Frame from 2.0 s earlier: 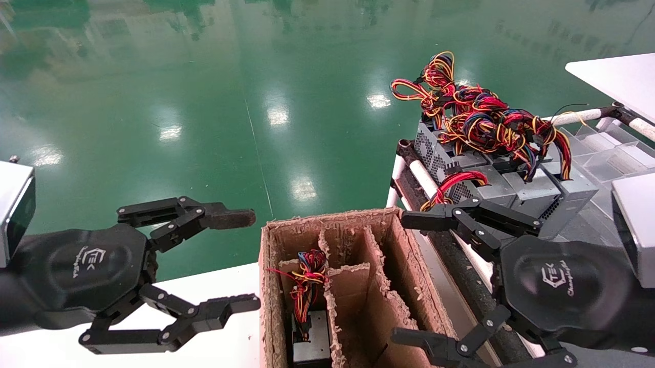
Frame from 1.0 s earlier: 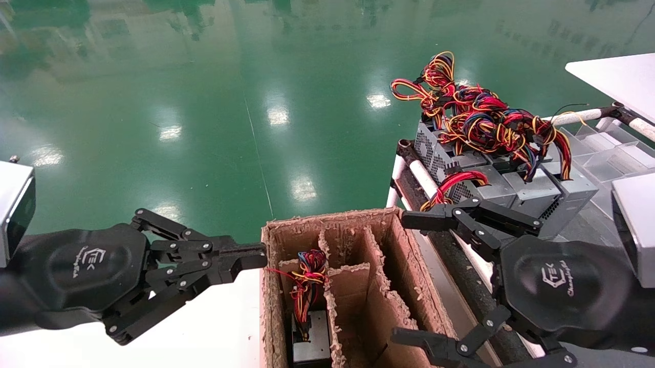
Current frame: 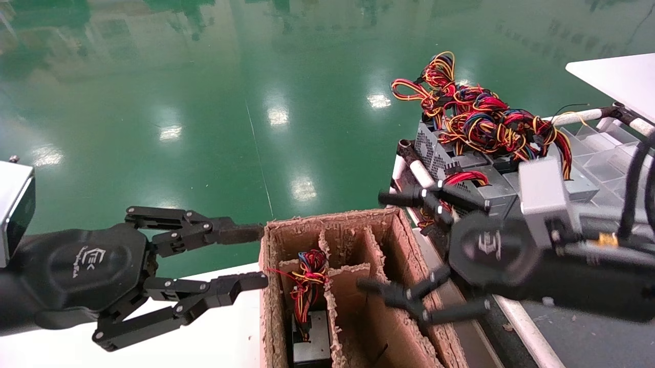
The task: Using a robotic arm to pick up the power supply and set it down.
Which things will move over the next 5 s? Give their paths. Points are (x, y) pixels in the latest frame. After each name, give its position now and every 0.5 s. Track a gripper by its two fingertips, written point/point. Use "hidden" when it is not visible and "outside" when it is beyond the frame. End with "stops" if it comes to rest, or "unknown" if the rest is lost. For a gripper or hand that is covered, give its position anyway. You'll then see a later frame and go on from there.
grey power supply with cables: (310, 322) (310, 322) (310, 322) (310, 322) (310, 322) (310, 322) (310, 321) (310, 311) (324, 272) (358, 205) (431, 193)
robot's left gripper: (267, 269)/(265, 238) (261, 293)/(256, 220) (251, 311)/(247, 209) stops
robot's right gripper: (383, 299)/(394, 228) (355, 276)/(370, 219) (321, 274)/(339, 229) (300, 285)/(319, 248) (306, 284)/(324, 251) (303, 275)/(315, 254) (306, 269)/(310, 261) (305, 251)/(307, 247) (312, 205)/(315, 201) (386, 115)/(388, 112) (515, 67)/(518, 64)

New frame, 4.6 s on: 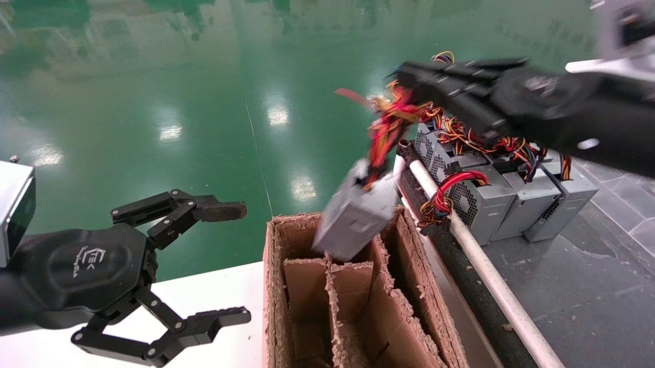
grey power supply with cables: (364, 192) (448, 193) (531, 194) (569, 213) (525, 220) (518, 220) (524, 224) (531, 228) stops
robot's right gripper: (411, 99)/(413, 95) (537, 67)/(540, 63) (628, 70)/(632, 67) (633, 108)/(637, 104) (567, 126)/(570, 123) (551, 129)/(554, 126) (558, 128)/(563, 125) (572, 101)/(586, 90) (539, 112)/(564, 85) (495, 161)/(518, 117) (455, 222)/(470, 164)

